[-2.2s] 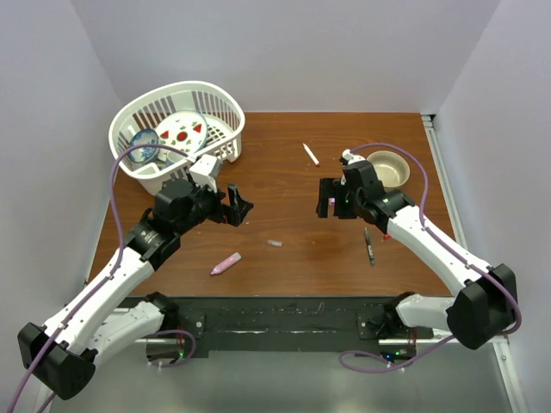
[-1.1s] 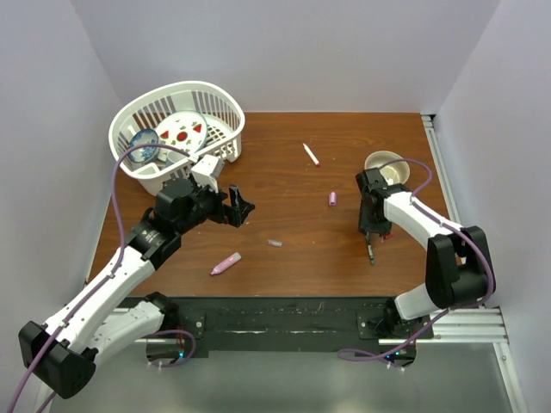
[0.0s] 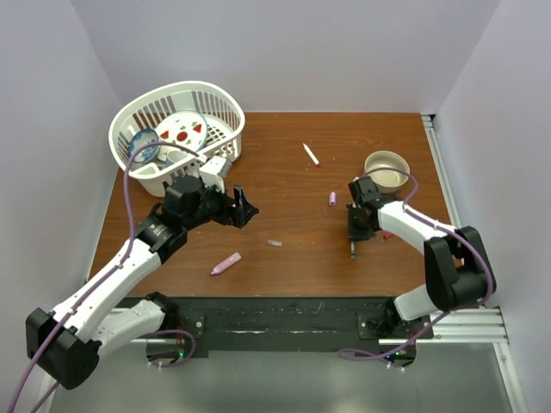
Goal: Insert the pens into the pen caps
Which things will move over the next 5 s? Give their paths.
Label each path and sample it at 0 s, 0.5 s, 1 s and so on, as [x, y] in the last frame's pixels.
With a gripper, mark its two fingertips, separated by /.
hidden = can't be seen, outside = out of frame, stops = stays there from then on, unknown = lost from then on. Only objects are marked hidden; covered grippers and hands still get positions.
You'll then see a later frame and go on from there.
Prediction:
dark green pen: [352, 241] [293, 225] [281, 228] [280, 229] [281, 230] [305, 221] [319, 218] [324, 219] [330, 218] [331, 218] [335, 217]
robot's left gripper: [235, 201]/[257, 209] [260, 207]/[275, 209] [273, 207]/[281, 208] [282, 212]/[282, 212] [284, 210]/[284, 210] [267, 209]/[275, 205] [257, 223]/[263, 216] [268, 238]/[273, 231] [271, 242]/[274, 238] [269, 238]/[274, 234] [273, 247]/[283, 246]
robot's right gripper: [351, 239]/[353, 239] [292, 223]/[293, 223] [278, 226]/[280, 225] [270, 230]/[279, 228] [279, 245]/[279, 245] [301, 238]/[302, 238] [313, 236]/[314, 236] [319, 237]/[320, 237] [324, 234]/[325, 234] [326, 233]/[326, 233] [330, 232]/[331, 232]

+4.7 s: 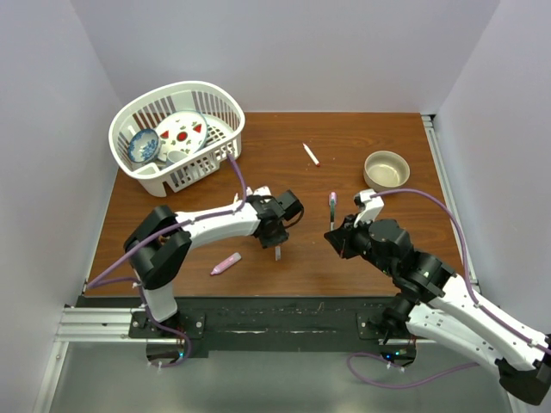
dark green pen: [332, 218] [337, 217] [341, 217] [331, 220] [311, 226] [290, 233] [284, 231] [284, 229] [284, 229] [284, 228] [282, 220]
clear pen cap: [278, 253] [278, 253] [277, 253] [274, 248] [273, 230] [275, 208] [278, 205] [279, 203] [280, 205] [280, 208] [278, 199]
robot's left gripper: [272, 243]/[279, 241] [271, 250]/[281, 249] [271, 250]/[278, 250] [274, 249]/[274, 249] [271, 214]/[271, 214] [273, 200]/[273, 200] [276, 199]/[276, 199] [277, 198]/[277, 198] [277, 201]/[277, 201] [279, 203]/[279, 203] [278, 209]/[283, 208]
robot's right gripper: [327, 233]/[328, 233] [331, 232]/[332, 232] [335, 233]/[335, 233] [330, 234]/[331, 234] [307, 242]/[308, 242] [285, 249]/[285, 249] [281, 249]/[281, 249] [280, 249]/[280, 249] [280, 250]/[280, 250] [280, 248]/[280, 248] [279, 241]/[280, 241]

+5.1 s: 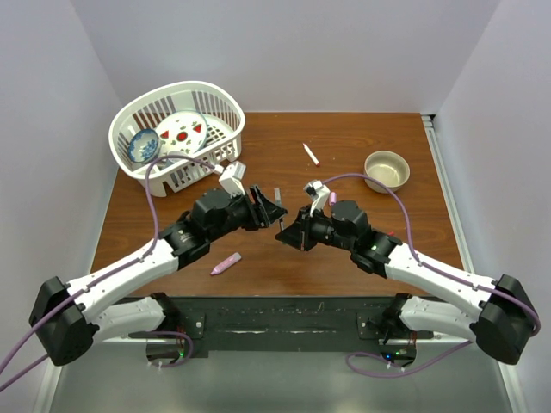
dark green pen: [281, 218] [278, 221] [278, 221] [279, 219] [279, 213] [282, 212] [281, 212] [281, 219] [280, 224] [275, 226] [273, 226]
clear pen cap: [277, 195] [275, 199] [275, 200] [276, 198] [273, 194] [276, 194] [277, 192] [280, 200] [281, 206] [279, 210] [276, 210]
robot's left gripper: [274, 211]/[285, 210] [264, 192]/[279, 192] [268, 194]/[278, 194] [279, 196]/[279, 196] [276, 193]/[276, 193] [279, 194]/[279, 194] [278, 185]/[278, 185] [284, 192]/[284, 192] [281, 199]/[281, 198] [267, 203]/[276, 202] [247, 193]/[271, 197]
robot's right gripper: [278, 236]/[278, 235] [276, 239]/[276, 239] [275, 240]/[276, 240] [279, 235]/[279, 235] [281, 228]/[282, 228] [285, 227]/[286, 227] [287, 217]/[297, 212] [298, 221]/[314, 215] [305, 209]/[320, 206] [318, 162]/[333, 161] [310, 150]/[323, 148]

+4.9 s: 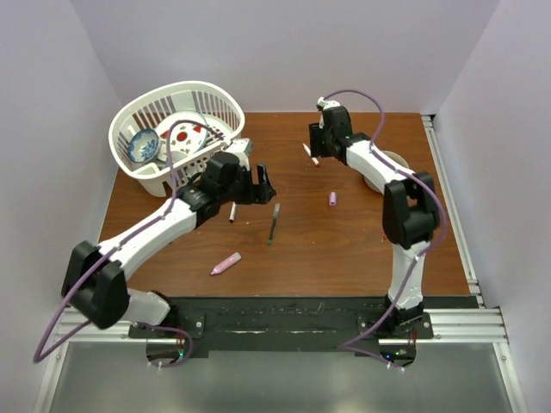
white pen with red tip: [311, 155] [311, 155] [311, 154] [317, 175] [309, 187] [294, 186] [293, 185] [280, 182] [259, 183] [250, 195] [247, 200]
robot's left gripper: [252, 192]/[274, 193] [239, 200]/[263, 206] [237, 201]/[261, 207] [239, 202]/[261, 207] [268, 211]/[283, 213] [288, 203]/[297, 204] [295, 197]/[300, 198] [297, 198]/[298, 198] [260, 189]/[260, 189] [253, 210]/[253, 210] [252, 211]/[252, 211]
robot's right gripper: [313, 150]/[328, 149] [309, 155]/[321, 153] [310, 152]/[317, 150] [318, 171]/[321, 171] [312, 183]/[314, 183] [290, 184]/[292, 184] [292, 183]/[293, 183] [290, 185]/[296, 186] [329, 193]/[344, 195] [379, 214]/[390, 221] [383, 226]/[392, 234]

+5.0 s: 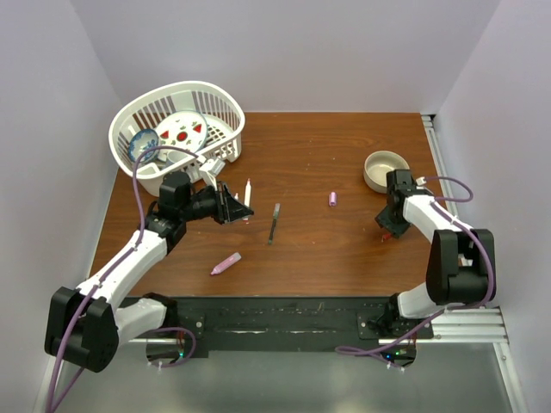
white pen with red tip: [247, 200] [247, 200] [246, 200] [261, 213] [274, 223] [276, 223] [277, 223] [278, 221] [279, 223] [276, 218] [274, 220]
red pen cap: [388, 236] [387, 236] [385, 235] [349, 211] [310, 191] [285, 191] [281, 193] [281, 196] [284, 200] [279, 195] [277, 199]
robot's left gripper: [252, 210]/[252, 211] [252, 211]/[252, 211] [250, 212]/[251, 212] [270, 226]/[270, 226] [280, 237]/[280, 237] [281, 234]/[282, 234] [282, 233]/[282, 233] [284, 230]/[284, 230] [286, 234]/[286, 234] [283, 225]/[283, 225] [280, 232]/[280, 232]
robot's right gripper: [383, 226]/[392, 234] [387, 233]/[393, 238] [388, 231]/[390, 233] [349, 216]/[351, 217] [303, 185]/[304, 186] [284, 190]/[285, 191] [279, 192]/[281, 192] [279, 196]/[281, 196] [283, 203]/[284, 203] [279, 202]/[289, 199] [273, 190]/[281, 188]

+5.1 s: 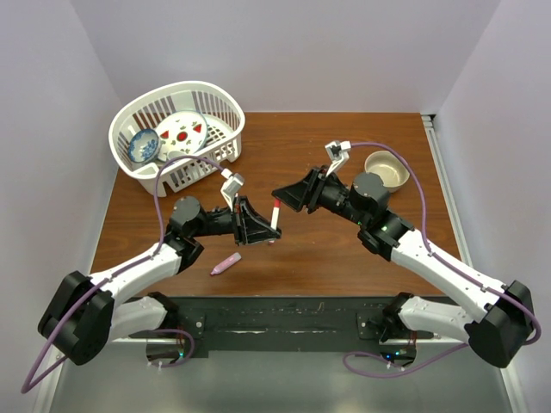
white pen with red tip: [274, 222] [275, 224] [277, 232] [279, 234] [275, 229] [268, 220] [260, 211] [264, 222] stops
red pen cap: [277, 201] [278, 203] [282, 213] [284, 216] [280, 211] [272, 204] [263, 196] [267, 207] stops
robot's left gripper: [280, 232]/[280, 233] [281, 234]/[281, 234] [281, 241]/[281, 242] [284, 245]/[284, 246] [286, 236]/[286, 237] [273, 203]/[274, 204] [260, 220]/[260, 220] [258, 229]/[263, 229] [230, 205]/[240, 206] [232, 197]/[240, 199] [236, 197]/[236, 197]
robot's right gripper: [273, 192]/[279, 189] [274, 194]/[275, 193] [276, 207]/[277, 206] [280, 214]/[281, 213] [282, 204]/[283, 203] [289, 209]/[308, 205] [303, 211]/[327, 208] [304, 211]/[329, 208] [307, 215]/[332, 211] stops

